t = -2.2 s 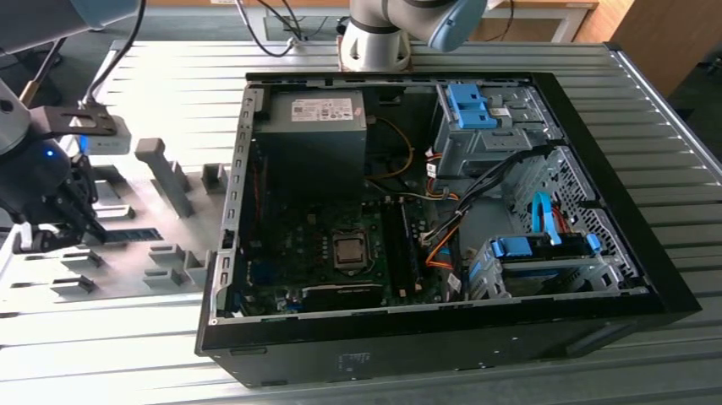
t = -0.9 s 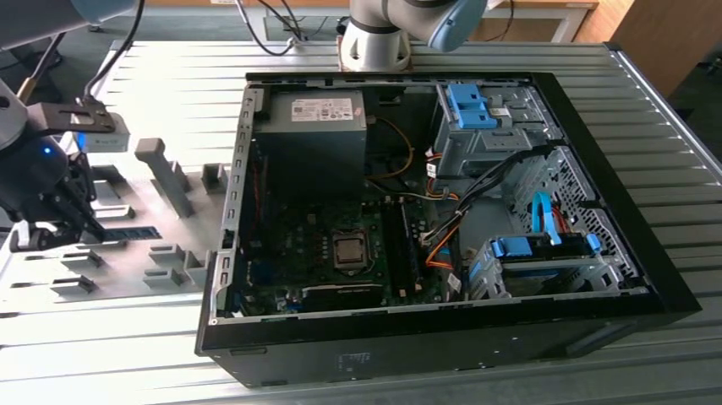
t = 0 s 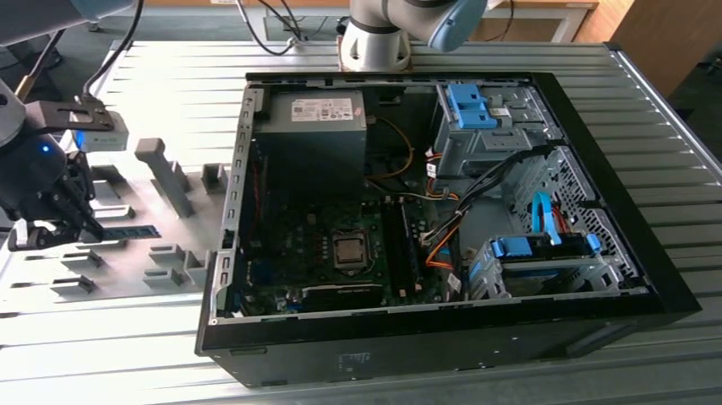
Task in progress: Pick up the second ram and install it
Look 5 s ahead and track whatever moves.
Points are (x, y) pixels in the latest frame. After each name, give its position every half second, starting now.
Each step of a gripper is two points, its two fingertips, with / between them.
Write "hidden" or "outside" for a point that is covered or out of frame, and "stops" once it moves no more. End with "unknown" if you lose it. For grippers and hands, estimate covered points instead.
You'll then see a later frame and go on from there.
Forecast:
green RAM stick: (104, 234) (104, 233) (103, 233) (103, 232) (101, 230) (100, 229) (98, 227) (97, 226) (96, 225) stops
gripper: (94, 238)/(93, 240) (94, 237)/(93, 240) (93, 237)/(92, 240) (93, 236)/(91, 239) (91, 235)/(90, 238) (89, 233)/(88, 236) (88, 231)/(86, 234) (86, 230)/(85, 233) (85, 228)/(83, 232) stops

